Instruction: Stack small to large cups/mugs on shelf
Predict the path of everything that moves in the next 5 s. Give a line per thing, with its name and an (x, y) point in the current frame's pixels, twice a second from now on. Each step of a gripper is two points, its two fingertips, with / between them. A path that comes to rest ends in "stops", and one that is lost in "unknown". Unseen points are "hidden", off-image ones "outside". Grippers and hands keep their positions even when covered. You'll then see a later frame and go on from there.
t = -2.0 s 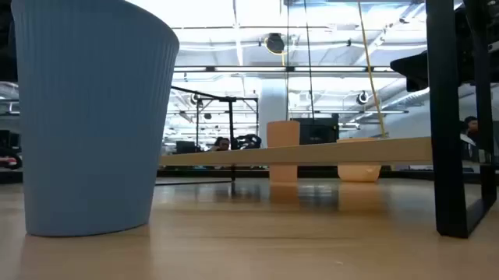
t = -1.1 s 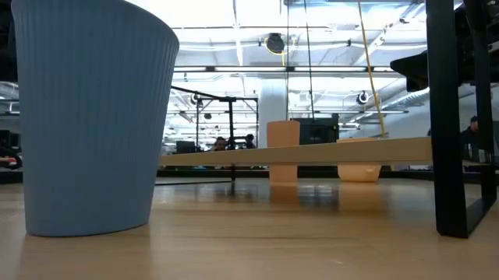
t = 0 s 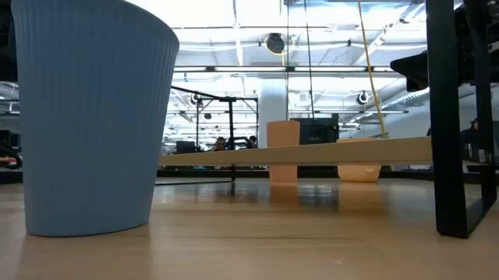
robot's left gripper: (125, 67)/(124, 65) (125, 67)/(124, 65) (125, 67)/(124, 65) (125, 67)/(124, 65) (125, 67)/(124, 65) (125, 67)/(124, 65) (125, 67)/(124, 65) (125, 67)/(124, 65) (123, 28)/(122, 26) outside outside
robot's right gripper: (395, 72)/(395, 72) (395, 72)/(395, 72) (394, 70)/(394, 70) (392, 54)/(392, 54) (377, 10)/(377, 10) outside outside outside stops

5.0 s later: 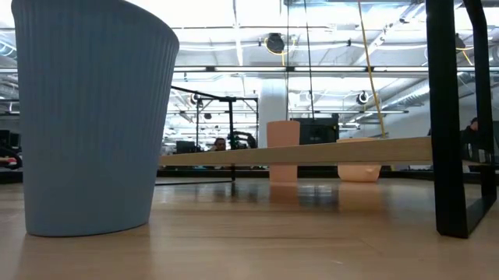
robot's left gripper: outside outside outside outside (163, 31)/(162, 30) (164, 52)/(164, 52) (172, 43)/(171, 43) (170, 43)/(170, 42) (168, 36)/(168, 35) stops
robot's right gripper: outside outside outside (318, 9)/(318, 9) (310, 24)/(310, 24) (301, 54)/(301, 54) (297, 78)/(297, 78) (284, 91)/(284, 92) (288, 106)/(287, 108) (284, 121)/(283, 122) (288, 131)/(287, 131)

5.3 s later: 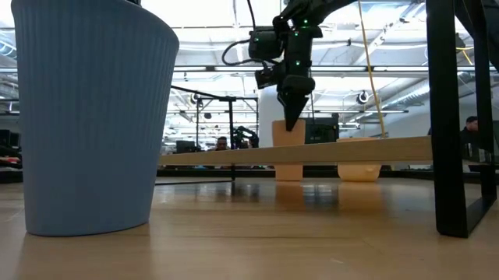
tall peach cup: (288, 149) (286, 108) (284, 66) (282, 33) (276, 17) (270, 15) (271, 20) (274, 28) (280, 39) (273, 46) (261, 52)
robot's left gripper: (169, 35)/(168, 34) (172, 31)/(171, 30) (173, 29)/(173, 28) (175, 29)/(174, 27) (176, 27)/(176, 25) (176, 27)/(176, 25) (176, 27)/(176, 25) (176, 27)/(176, 25) (176, 27)/(176, 25) (176, 26)/(176, 25) (180, 21)/(179, 20)
robot's right gripper: (291, 130)/(291, 130) (294, 70)/(294, 70) (298, 12)/(298, 12) (297, 7)/(297, 7) outside (295, 6)/(295, 6) (295, 7)/(295, 7) (295, 7)/(295, 7) (295, 13)/(295, 13) (296, 24)/(296, 24) (273, 27)/(273, 27)

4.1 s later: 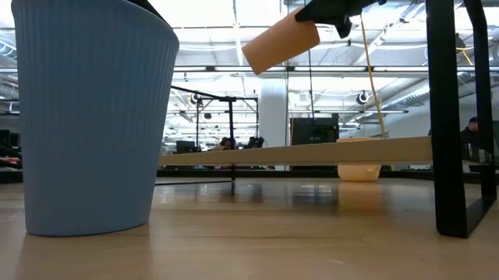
tall peach cup: (281, 41) (270, 47) (259, 53) (253, 70) (250, 94) (243, 107) (239, 112) (238, 117) stops
robot's right gripper: (295, 16)/(295, 16) (293, 23)/(293, 23) (270, 29)/(270, 29) (255, 40)/(255, 40) (254, 67)/(254, 67) (239, 75)/(239, 75) (239, 83)/(240, 83) (241, 89)/(242, 90) (237, 85)/(242, 93) (236, 72)/(242, 82) (245, 32)/(250, 45)

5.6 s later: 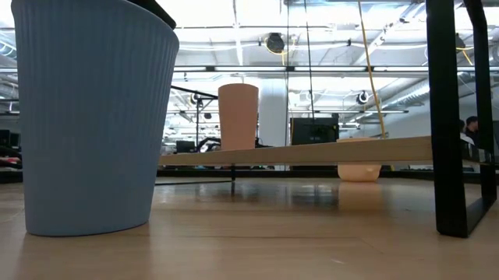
robot's right gripper: outside outside outside/(310, 3) (319, 12)/(316, 25) (323, 40)/(326, 50) (330, 53)/(334, 63) (336, 64)/(341, 72) (340, 69)/(345, 76) (349, 64)/(354, 70) (371, 69)/(373, 73) (368, 82)/(369, 83)

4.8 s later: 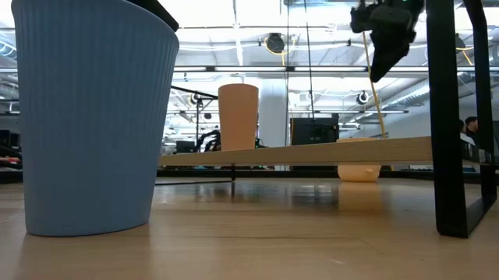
robot's right gripper: (371, 76)/(372, 78) (360, 93)/(360, 93) (356, 102)/(356, 103) (351, 103)/(352, 104) (356, 103)/(355, 104) (356, 115)/(353, 116) (354, 120)/(352, 120) (354, 129)/(352, 129) (350, 129)/(350, 129) (351, 129)/(350, 129) (353, 139)/(352, 138)

